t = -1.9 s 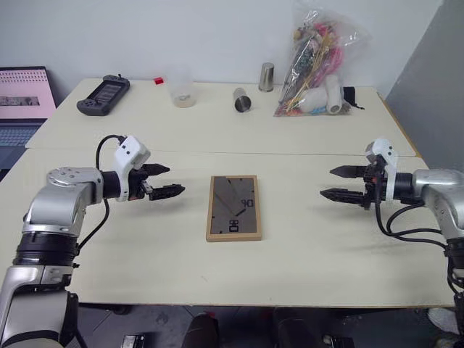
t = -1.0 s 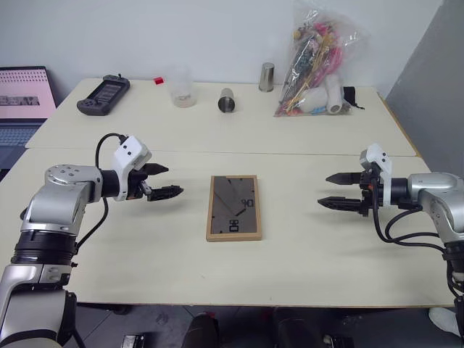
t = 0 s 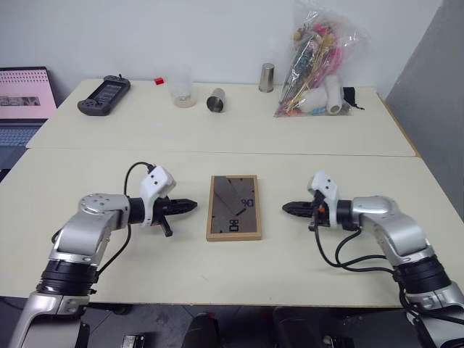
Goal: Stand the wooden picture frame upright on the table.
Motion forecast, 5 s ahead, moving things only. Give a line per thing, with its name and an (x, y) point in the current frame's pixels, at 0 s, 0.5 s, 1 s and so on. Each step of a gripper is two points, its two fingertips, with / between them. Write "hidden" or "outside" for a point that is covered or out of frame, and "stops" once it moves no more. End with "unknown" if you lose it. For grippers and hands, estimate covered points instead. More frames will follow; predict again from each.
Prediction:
wooden picture frame: (234, 207) (237, 207) (237, 208) (234, 208) (229, 208) (221, 212) (214, 208) (206, 200) (208, 200) (202, 200) (198, 203)
steel cup: (216, 100) (213, 100) (210, 100) (206, 100) (209, 100) (210, 100) (209, 100) (207, 100) stops
left gripper: (197, 204)/(196, 203) (210, 215)/(209, 214) (210, 214)/(208, 214) (210, 211)/(206, 213) (215, 210)/(210, 212) (227, 219)/(221, 219) (225, 217)/(219, 217) (220, 209)/(215, 210) (224, 217)/(218, 217) (218, 208)/(214, 210) (218, 213)/(213, 215)
right gripper: (282, 208)/(284, 206) (265, 213)/(267, 212) (264, 214)/(266, 213) (266, 206)/(267, 205) (256, 207)/(258, 205) (249, 207)/(251, 206) (252, 206)/(254, 204) (255, 203)/(257, 201) (256, 202)/(259, 200) (257, 202)/(259, 200) (244, 178)/(246, 176)

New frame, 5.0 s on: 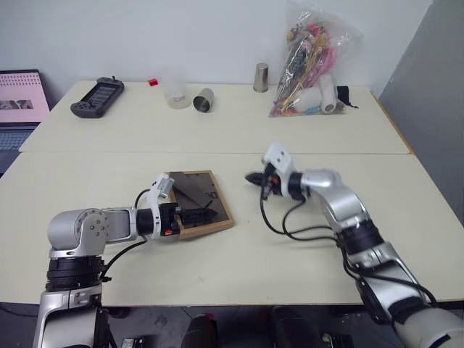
wooden picture frame: (198, 203) (202, 201) (206, 190) (221, 181) (222, 183) (222, 184) (228, 183) (234, 185) (240, 186) (243, 189) (245, 192)
left gripper: (218, 213)/(213, 215) (219, 205)/(214, 207) (222, 191)/(219, 194) (231, 179)/(227, 183) (221, 178)/(217, 183) (220, 187)/(216, 191) (220, 193)/(216, 196) (222, 196)/(218, 199) (225, 199)/(221, 201) (228, 202)/(223, 204) (229, 205)/(224, 207)
right gripper: (244, 178)/(246, 176) (253, 178)/(255, 176) (272, 185)/(274, 184) (276, 187)/(278, 186) (276, 187)/(278, 186) (276, 187)/(278, 186) (277, 186)/(279, 184) (282, 182)/(288, 175) (287, 178)/(296, 165) (266, 180)/(274, 164) (243, 189)/(255, 169)

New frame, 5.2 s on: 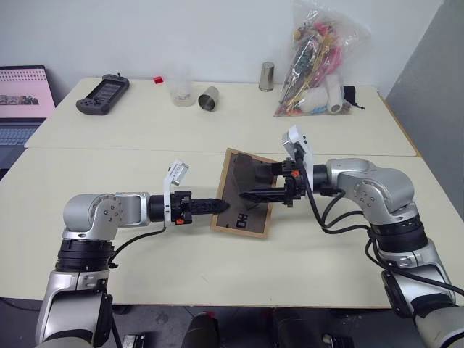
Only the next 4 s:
wooden picture frame: (245, 193) (244, 196) (246, 196) (250, 199) (253, 199) (252, 176) (249, 146) (241, 164) (243, 165)
left gripper: (230, 206)/(225, 207) (228, 209)/(224, 210) (230, 206)/(225, 208) (233, 209)/(228, 211) (231, 204)/(225, 207) (214, 189)/(197, 186) (200, 180)/(172, 166) (207, 188)/(180, 174) (210, 190)/(183, 176)
right gripper: (239, 194)/(254, 170) (292, 199)/(300, 176) (287, 197)/(287, 167) (265, 194)/(259, 169) (266, 189)/(263, 176) (260, 180)/(262, 172) (249, 173)/(257, 167) (241, 188)/(249, 182) (241, 200)/(251, 189)

